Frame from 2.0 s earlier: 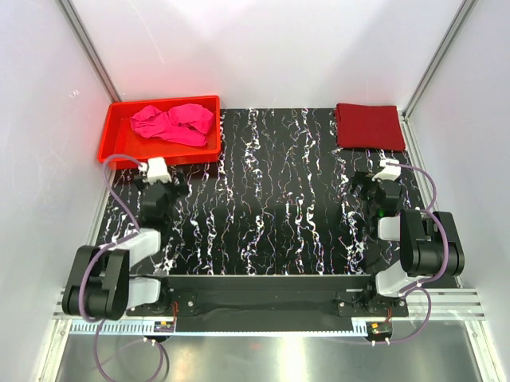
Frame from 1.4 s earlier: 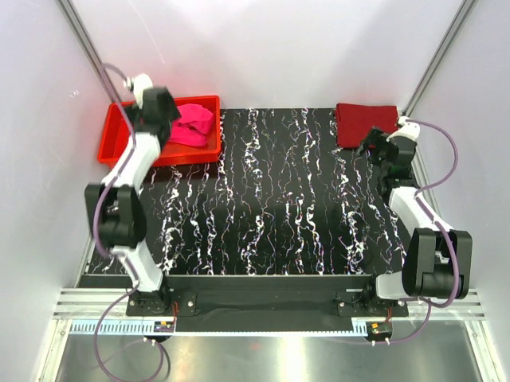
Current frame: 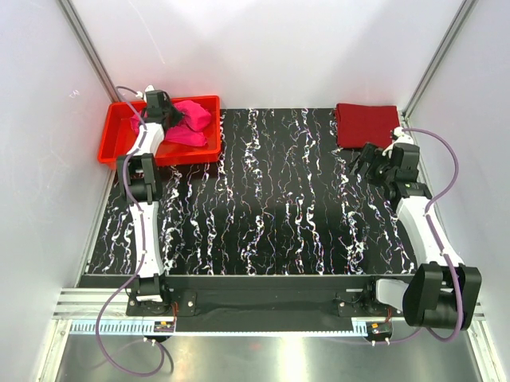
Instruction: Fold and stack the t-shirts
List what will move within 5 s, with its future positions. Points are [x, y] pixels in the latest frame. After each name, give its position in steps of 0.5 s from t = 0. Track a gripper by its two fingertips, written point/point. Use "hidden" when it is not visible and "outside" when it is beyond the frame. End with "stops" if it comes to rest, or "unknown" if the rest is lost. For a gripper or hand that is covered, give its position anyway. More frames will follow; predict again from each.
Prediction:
bright pink t-shirt: [174, 125] [213, 134] [252, 145] [270, 216] [274, 232] [274, 232] [273, 231] [253, 188] [218, 182] [247, 202] [274, 209]
left gripper: [177, 119]/[183, 117] [196, 129]/[200, 124] [215, 142]/[217, 133] [236, 207]/[240, 179] [227, 217]/[238, 194] [226, 213]/[234, 206] [223, 200]/[228, 196] [181, 151]/[183, 147] [148, 89]/[151, 85] [231, 129]/[243, 131] [244, 153]/[267, 155]
right gripper: [351, 169]/[366, 178] [327, 170]/[345, 177] [304, 172]/[325, 177] [297, 204]/[321, 209] [312, 212]/[331, 221] [321, 220]/[329, 224] [331, 210]/[335, 213] [339, 168]/[342, 173] [320, 181]/[323, 185] [316, 216]/[324, 219] [312, 219]/[328, 224]

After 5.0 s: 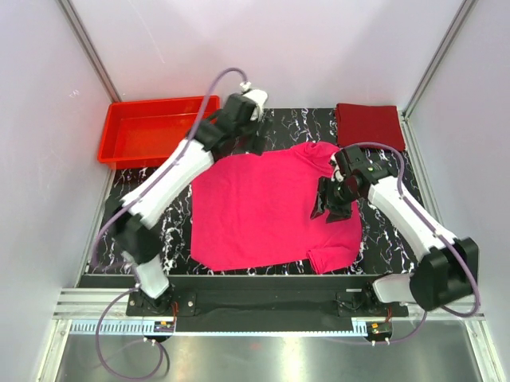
bright pink t-shirt: [274, 208] [274, 208] [274, 208] [283, 206] [298, 203] [296, 201] [295, 201] [290, 202] stops
left gripper: [239, 151]/[262, 154] [214, 221]/[236, 225] [217, 224]/[244, 227] [235, 216]/[245, 217] [243, 193]/[263, 197] [214, 206]/[229, 204] [224, 205]/[236, 204] [229, 209]/[239, 208] [217, 212]/[234, 212] [232, 211]/[251, 209] [239, 206]/[253, 203]
right gripper: [312, 217]/[328, 222] [319, 213]/[335, 221] [320, 219]/[338, 226] [327, 213]/[343, 220] [332, 208]/[349, 214] [330, 215]/[345, 222] [328, 216]/[343, 223] [326, 218]/[341, 225] stops

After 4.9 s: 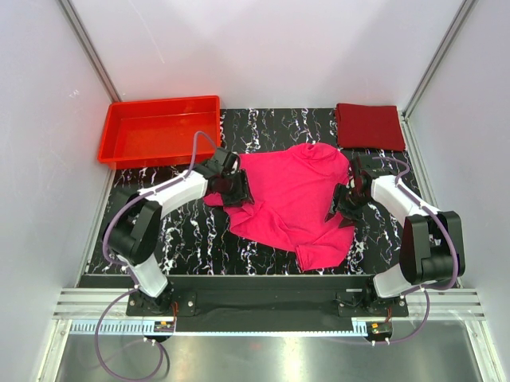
bright pink t-shirt: [290, 202] [290, 202] [287, 201] [265, 197] [259, 194] [261, 192] stops
left gripper: [238, 206]/[253, 203] [242, 208]/[250, 207] [210, 202]/[215, 200] [182, 223]/[187, 219] [183, 223]/[188, 219] [186, 222]/[191, 218] [185, 224]/[190, 219] [185, 224]/[190, 219] [185, 224]/[190, 219] [185, 222]/[189, 218] [183, 219]/[188, 215]
right gripper: [325, 220]/[339, 228] [325, 220]/[339, 228] [327, 224]/[338, 232] [291, 197]/[304, 203] [304, 217]/[315, 225] [294, 235]/[302, 248] [298, 235]/[304, 249] [296, 235]/[303, 248] [297, 236]/[302, 247] [301, 235]/[304, 241] [310, 219]/[314, 224]

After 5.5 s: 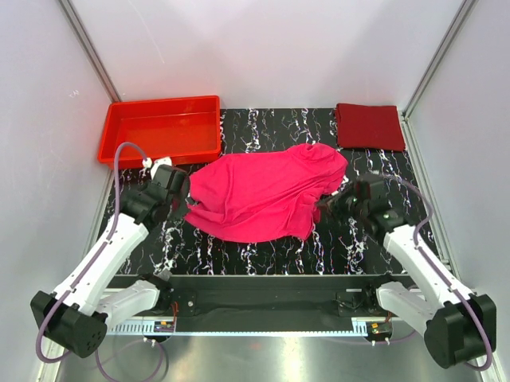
bright pink t-shirt: [263, 191] [268, 174] [269, 152] [270, 153] [257, 157] [266, 188] [273, 221] [270, 233] [268, 224] [267, 216] [265, 196]
left gripper: [182, 216]/[186, 212] [176, 183]/[178, 179] [149, 141]/[150, 136] [110, 118]/[111, 113] [90, 124]/[90, 119] [66, 133]/[65, 129] [145, 143]/[145, 139] [187, 177]/[190, 174] [183, 168]/[188, 164] [175, 160]/[181, 156] [170, 153]/[175, 149]
right gripper: [319, 204]/[322, 208] [345, 143]/[348, 147] [382, 86]/[384, 92] [426, 83]/[428, 89] [440, 104]/[442, 110] [460, 122]/[461, 128] [380, 110]/[382, 115] [344, 134]/[347, 137] [339, 125]/[342, 129] [338, 115]/[341, 118] [344, 97]/[347, 101]

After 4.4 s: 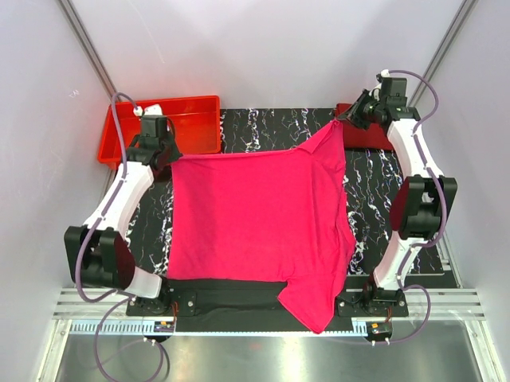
bright pink t-shirt: [267, 219] [266, 198] [255, 175] [269, 167] [263, 193] [261, 223] [269, 227] [267, 223] [266, 227] [265, 232] [265, 232]
left gripper: [175, 160]/[181, 156] [173, 156]/[178, 152] [150, 129]/[151, 124] [107, 130]/[106, 126] [90, 122]/[89, 117] [145, 149]/[147, 145] [181, 174]/[185, 172] [178, 171]/[182, 168] [177, 181]/[181, 178] [176, 195]/[181, 191] [177, 199]/[183, 193]
right gripper: [337, 117]/[340, 120] [343, 99]/[347, 103] [348, 82]/[351, 86] [396, 104]/[398, 109] [407, 94]/[409, 99] [357, 103]/[360, 107] [329, 131]/[333, 134] [331, 139]/[335, 143] [334, 162]/[337, 165] [333, 190]/[336, 193] [333, 194]/[336, 197]

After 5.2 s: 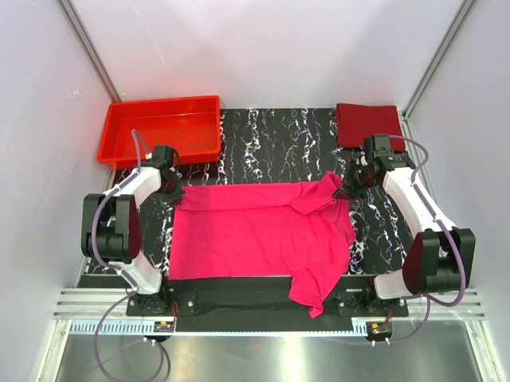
left gripper: [178, 201]/[184, 194] [179, 200]/[188, 194] [180, 198]/[191, 193] [182, 197]/[195, 193] [183, 196]/[195, 192] [184, 194]/[193, 191] [178, 196]/[187, 192] [193, 195]/[208, 190] [209, 193]/[231, 187] [268, 212]/[283, 210] [282, 212]/[293, 209]
right gripper: [333, 194]/[336, 197] [334, 186]/[341, 192] [335, 178]/[346, 187] [336, 170]/[351, 182] [340, 173]/[350, 181] [344, 175]/[348, 178] [337, 161]/[341, 165] [337, 173]/[345, 180] [336, 186]/[349, 196] [328, 208]/[336, 214] [328, 206]/[335, 213]

